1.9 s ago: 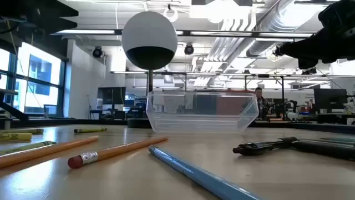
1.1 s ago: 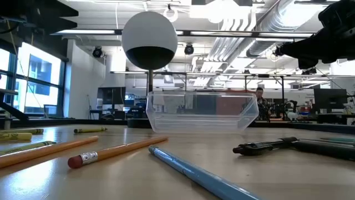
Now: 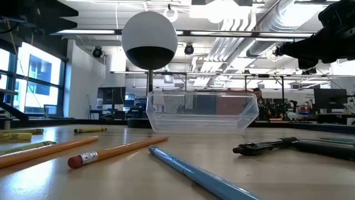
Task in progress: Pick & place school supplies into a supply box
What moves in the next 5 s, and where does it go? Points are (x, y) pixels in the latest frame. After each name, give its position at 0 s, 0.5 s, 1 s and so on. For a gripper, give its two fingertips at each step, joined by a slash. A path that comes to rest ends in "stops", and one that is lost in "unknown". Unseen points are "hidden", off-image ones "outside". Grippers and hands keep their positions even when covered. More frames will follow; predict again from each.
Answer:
robot's left gripper: (75, 17)/(76, 4) (75, 17)/(76, 4) (75, 17)/(76, 4) (75, 17)/(76, 4) (76, 13)/outside (76, 12)/outside (77, 17)/outside (76, 29)/(78, 12) (76, 28)/(77, 11) (79, 18)/(83, 4) (94, 27)/(101, 20)
robot's right gripper: (281, 50)/(281, 50) (281, 50)/(281, 50) (281, 50)/(281, 50) (281, 50)/(281, 50) (281, 50)/(281, 50) (281, 50)/(281, 50) (284, 27)/(284, 27) (292, 7)/(292, 7) (289, 4)/(289, 4) (280, 16)/(280, 16) (272, 21)/(272, 22)

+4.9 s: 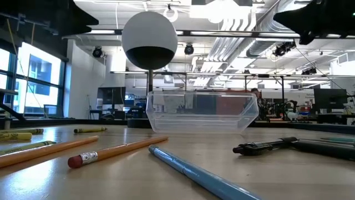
yellow crayon: (90, 131) (90, 131) (90, 131) (90, 131) (90, 131) (90, 131) (87, 131) (94, 119) (118, 71) (172, 82) (191, 98)
robot's left gripper: (91, 23)/(98, 15) (98, 72)/(107, 67) (93, 110)/(105, 105) (92, 124)/(105, 119) (92, 129)/(105, 127) (97, 132)/(106, 131) (96, 132)/(100, 132) (107, 119)/(108, 119) (141, 58)/(142, 57) (197, 78)/(198, 76) (221, 89)/(223, 87)
robot's right gripper: (273, 17)/(273, 17) (270, 24)/(270, 24) (270, 25)/(270, 25) (270, 24)/(270, 24) (270, 24)/(270, 24) (270, 26)/(270, 26) stops

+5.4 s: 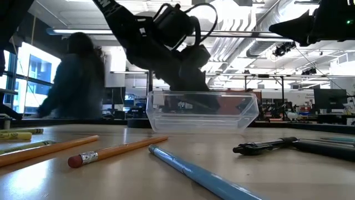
yellow crayon: (197, 108) (187, 131) stops
robot's left gripper: (217, 104)/(219, 102) (216, 88)/(220, 83) (177, 45)/(180, 43) (146, 30)/(150, 28) (140, 29)/(145, 30) (139, 29)/(143, 30) (137, 31)/(142, 32) stops
robot's right gripper: (269, 29)/(269, 29) (269, 29)/(269, 29) (269, 34)/(269, 34) (263, 41)/(263, 41) (243, 23)/(243, 23) (303, 28)/(303, 30) outside outside outside outside outside

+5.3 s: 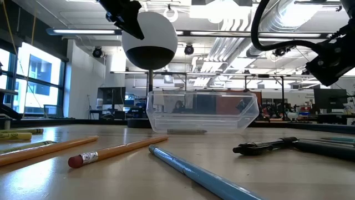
yellow crayon: (187, 131) (187, 131) (187, 131) (187, 131) (187, 131) (188, 131) (192, 130) (196, 129) (199, 129) (195, 130) (195, 130)
green pen: (339, 142) (340, 142) (341, 141) (320, 126) (267, 90) (226, 65) (233, 86) (240, 106) (243, 125) (237, 131) (237, 132)
clear plastic supply box: (202, 113) (202, 113) (202, 113) (202, 113) (202, 113) (204, 113) (211, 116) (218, 118) (222, 121) (219, 122) (219, 122)
robot's right gripper: outside outside outside outside (317, 33)/(315, 39) (229, 74)/(229, 75) (227, 101)/(227, 102) (247, 116)/(245, 117) (263, 136)/(260, 137) (245, 124)/(239, 126) (225, 96)/(222, 98)

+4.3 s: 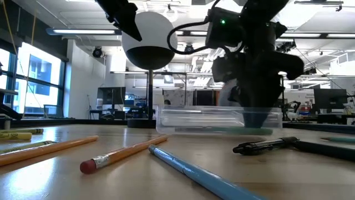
teal pencil: (343, 139) (343, 139) (343, 139) (343, 139) (343, 139) (343, 139) (343, 139) (343, 139) (342, 139) (340, 136) (332, 117)
robot's left gripper: (138, 33)/(141, 34) (138, 33)/(141, 34) (129, 40)/(131, 42) (124, 39)/(126, 40) (109, 38)/(112, 37) stops
robot's right gripper: (252, 130)/(247, 132) (237, 118)/(231, 119) (261, 84)/(259, 85) outside/(351, 79) outside outside outside outside outside outside outside

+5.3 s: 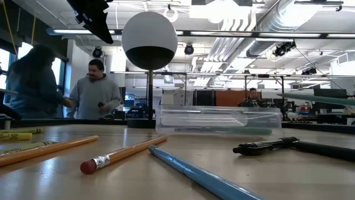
yellow crayon: (195, 130) (195, 130) (195, 130) (193, 130) (191, 130) (188, 130) (192, 130) stops
green pen: (236, 131) (236, 132) (236, 132) (234, 132) (230, 133) (227, 133) (230, 132) stops
teal pencil: (328, 100) (305, 110) (270, 76) (249, 85) (231, 105) (213, 125) (217, 130) stops
clear plastic supply box: (219, 121) (219, 122) (219, 122) (215, 123) (212, 123) (208, 123) (212, 123) stops
orange pencil with red eraser: (123, 153) (123, 153) (123, 153) (127, 153) (131, 153) (136, 152) (135, 155) stops
robot's left gripper: (109, 37)/(112, 37) (111, 36)/(114, 36) (111, 36)/(114, 36) (111, 36)/(114, 36) (110, 36)/(113, 36) (110, 36)/(113, 36) (103, 42)/(105, 41) (59, 89)/(61, 89) (39, 87)/(39, 83) (28, 100)/(29, 100) (29, 121)/(31, 121)
robot's right gripper: outside outside (309, 71)/(309, 71) (291, 100)/(291, 100) (278, 107)/(278, 107) (266, 113)/(266, 114) (269, 112)/(267, 113) (250, 88)/(249, 90) (213, 86)/(213, 86) (191, 78)/(190, 79) (184, 75)/(184, 77)

